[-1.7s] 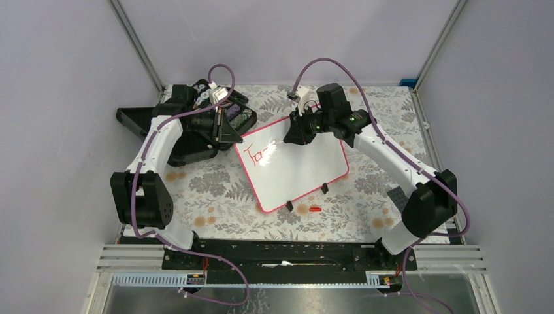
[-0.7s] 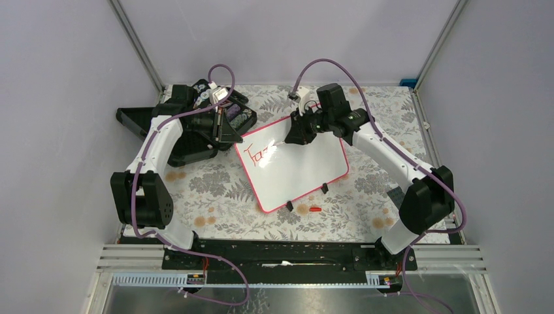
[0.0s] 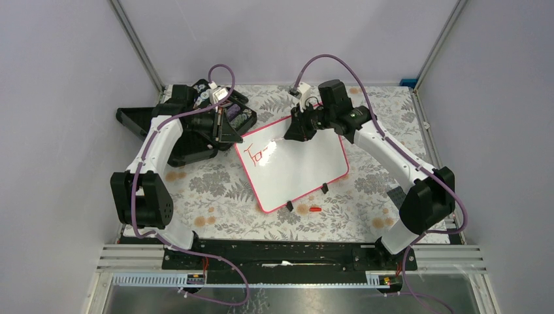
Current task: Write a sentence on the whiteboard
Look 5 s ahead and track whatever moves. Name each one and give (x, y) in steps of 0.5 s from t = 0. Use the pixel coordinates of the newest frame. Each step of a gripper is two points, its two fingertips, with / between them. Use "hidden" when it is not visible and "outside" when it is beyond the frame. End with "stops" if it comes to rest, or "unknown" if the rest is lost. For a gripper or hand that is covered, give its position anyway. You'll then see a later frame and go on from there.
robot's right gripper: (285, 136)/(286, 135) (284, 135)/(285, 134) (285, 138)/(286, 137) (287, 147)/(288, 145) (289, 147)/(290, 146) (287, 135)/(288, 134) (286, 131)/(287, 129) (286, 133)/(287, 132) (291, 145)/(292, 144) (291, 144)/(292, 143) (288, 138)/(289, 137)

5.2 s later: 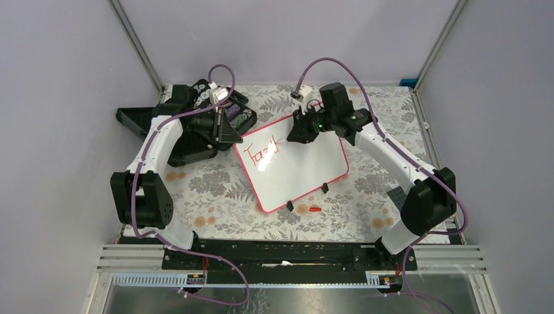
white marker with red tip: (287, 140) (292, 136) (293, 141) (295, 146) (296, 142) (299, 138) (304, 134) (302, 135) stops
robot's right gripper: (288, 138)/(289, 137) (292, 135)/(293, 134) (294, 140)/(295, 139) (296, 146)/(297, 145) (295, 141)/(296, 140) (300, 136)/(301, 134) stops

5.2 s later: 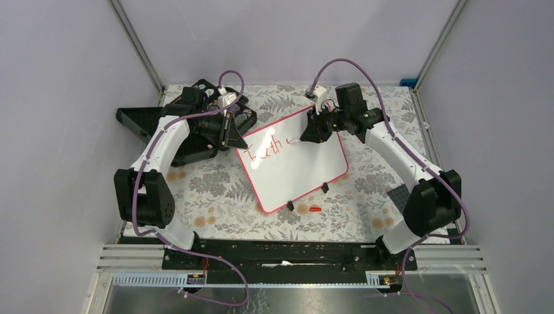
white marker with red tip: (301, 139) (301, 138) (301, 135) (302, 135) (304, 137) (306, 138) (306, 137) (308, 134) (310, 131) (309, 129) (306, 133)
robot's right gripper: (301, 138)/(302, 137) (301, 138)/(302, 136) (301, 134)/(302, 133) (302, 134)/(303, 132) (305, 134)/(306, 132) (306, 137)/(307, 136) (306, 136)/(307, 135) (307, 135)/(308, 133) (311, 131)/(312, 129) (308, 128)/(310, 127) (306, 133)/(307, 132)

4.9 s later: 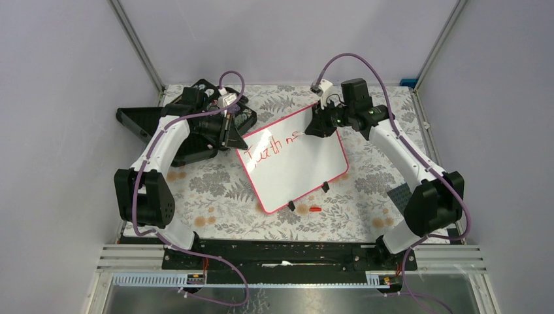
white marker with red tip: (306, 133) (309, 135) (312, 134) (312, 128) (312, 128) (314, 130) (316, 130) (317, 126) (319, 125) stops
robot's right gripper: (306, 132)/(307, 131) (308, 136)/(309, 135) (313, 134)/(314, 133) (312, 127)/(314, 125) (313, 127)/(314, 126) (315, 132)/(317, 131) (316, 129)/(317, 128) (319, 125)/(320, 124) (319, 125)/(320, 124) stops

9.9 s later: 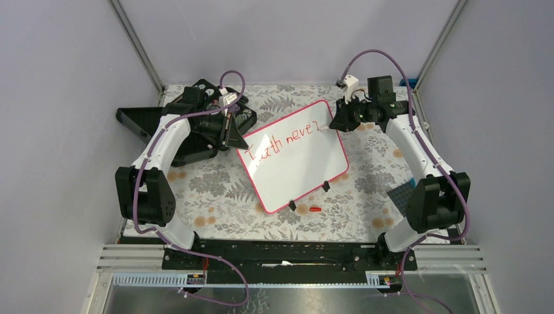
white marker with red tip: (330, 127) (331, 119) (331, 121) (308, 143) (294, 163) stops
robot's right gripper: (330, 126)/(331, 125) (331, 119)/(332, 118) (332, 119)/(334, 118) (307, 145)/(308, 144) (293, 164)/(294, 162) stops

